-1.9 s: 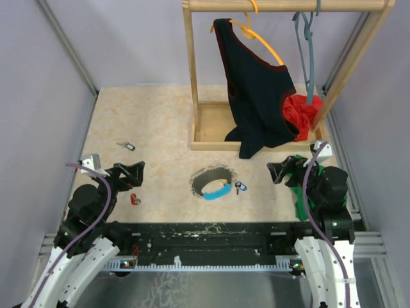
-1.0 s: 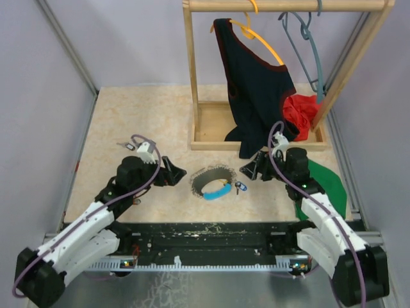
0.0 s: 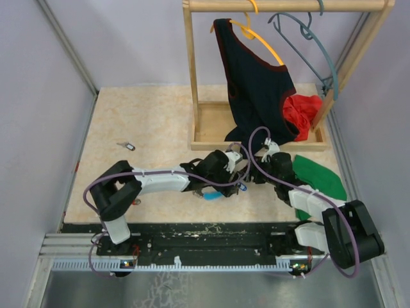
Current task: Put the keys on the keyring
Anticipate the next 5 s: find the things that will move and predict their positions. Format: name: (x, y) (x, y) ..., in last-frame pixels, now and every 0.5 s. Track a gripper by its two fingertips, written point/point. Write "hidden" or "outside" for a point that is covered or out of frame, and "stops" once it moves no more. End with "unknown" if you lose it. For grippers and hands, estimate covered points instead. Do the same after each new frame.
metal keyring holder with blue handle: (213, 182) (211, 182) (209, 183) (208, 184) (204, 186) (200, 187) (199, 185) (198, 182) (197, 179) (196, 175) (194, 173)
key with blue tag: (240, 187) (240, 187) (239, 186) (239, 186) (233, 186) (224, 184) (217, 184) hidden hidden (216, 180) (215, 180)
robot's left gripper: (224, 181)/(235, 190) (224, 182)/(232, 189) (217, 188)/(226, 196) (215, 190)/(222, 198) (213, 193)/(217, 196) (208, 188)/(212, 192) (208, 189)/(211, 192) (206, 189)/(209, 193) (199, 180)/(209, 189) (196, 178)/(205, 180) (198, 176)/(204, 172)
robot's right gripper: (238, 172)/(249, 172) (240, 172)/(252, 172) (239, 172)/(250, 171) (237, 171)/(248, 171) (234, 174)/(244, 173) (224, 172)/(232, 170) (211, 174)/(218, 173) (207, 176)/(209, 176) (208, 173)/(209, 172) stops

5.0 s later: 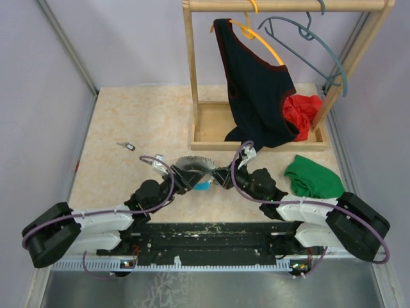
metal keyring holder with blue handle: (194, 173) (192, 171) (189, 167) (186, 162) (188, 155) (190, 153) stops
key with blue tag: (215, 180) (213, 178) (209, 178) (206, 177) (203, 176) (203, 179) stops
robot's left gripper: (198, 175)/(204, 172) (201, 168)/(204, 165) (204, 167)/(204, 167) (195, 161)/(195, 161) (196, 155)/(196, 155) (197, 158)/(197, 158) stops
robot's right gripper: (210, 170)/(212, 170) (209, 170)/(210, 169) (209, 172)/(211, 171) (209, 171)/(220, 163) (215, 176)/(226, 163) (212, 179)/(217, 171) (206, 175)/(209, 171) stops

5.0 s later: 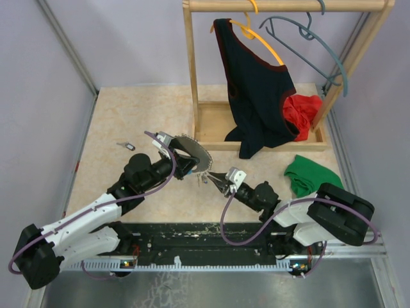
metal keyring holder with blue handle: (192, 154) (192, 154) (192, 155) (192, 155) (192, 155) (189, 158) (189, 169) (196, 176) (201, 181) (203, 183) (205, 183)
key with blue tag: (204, 180) (204, 177) (204, 178) (205, 179) (205, 180) (203, 179) (204, 182) (206, 186) (209, 184) stops
robot's left gripper: (198, 159)/(198, 159) (198, 159)/(198, 159) (199, 159)/(199, 159) (199, 160)/(199, 160) (199, 160)/(199, 160) (196, 160)/(196, 160) (188, 168)/(196, 170) (185, 173)/(194, 175) (191, 167)/(198, 177) (197, 165)/(200, 173) (200, 169)/(201, 173)
robot's right gripper: (207, 175)/(209, 172) (207, 175)/(208, 172) (206, 176)/(207, 174) (205, 175)/(208, 172) (206, 173)/(207, 171) (207, 173)/(208, 172) (208, 175)/(208, 175) (209, 175)/(209, 175) (207, 169)/(207, 168) (201, 171)/(201, 170) (201, 171)/(201, 170)

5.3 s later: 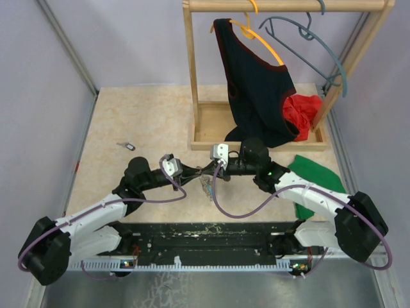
robot's right gripper: (201, 171)/(201, 170) (204, 171)/(205, 167) (207, 170)/(208, 164) (205, 171)/(206, 166) (205, 169)/(206, 164) (210, 169)/(212, 163) (208, 170)/(209, 164) (205, 160)/(206, 156) (211, 164)/(213, 159) (206, 174)/(207, 169) (204, 167)/(206, 162)

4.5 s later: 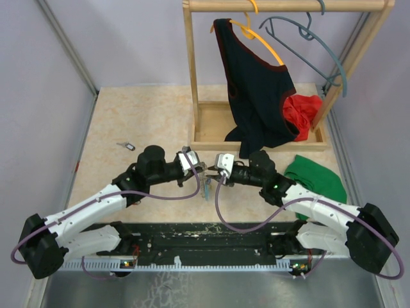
robot's left gripper: (203, 169)/(203, 169) (203, 169)/(203, 169) (203, 169)/(203, 169) (203, 169)/(203, 169) (203, 169)/(203, 169) (203, 169)/(203, 169) (203, 169)/(203, 169) (192, 153)/(199, 162) (154, 163)/(170, 163) (138, 191)/(152, 182) (133, 206)/(144, 195)
robot's right gripper: (206, 174)/(207, 169) (204, 167)/(206, 162) (204, 169)/(205, 164) (204, 169)/(204, 165) (203, 167)/(204, 164) (204, 168)/(205, 164) (203, 166)/(203, 166) (207, 164)/(207, 164) (207, 166)/(207, 165) (206, 168)/(206, 168) (207, 170)/(207, 170)

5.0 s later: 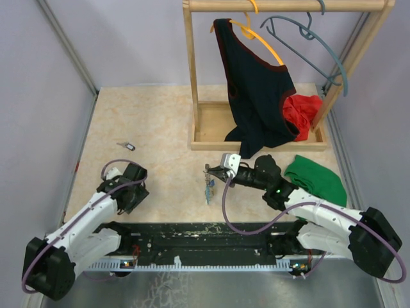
key with red tag: hidden (135, 200) (135, 200) hidden hidden (145, 189) (144, 189) (148, 189) (153, 193) (166, 180) (174, 183)
robot's left gripper: (133, 206)/(143, 196) (131, 202)/(135, 198) (133, 202)/(136, 198) (136, 202)/(136, 202) (148, 192)/(148, 192) (152, 180)/(156, 178) (140, 186)/(148, 182) (145, 188)/(149, 186) (156, 187)/(156, 187) (163, 176)/(163, 176) (171, 180)/(171, 180)

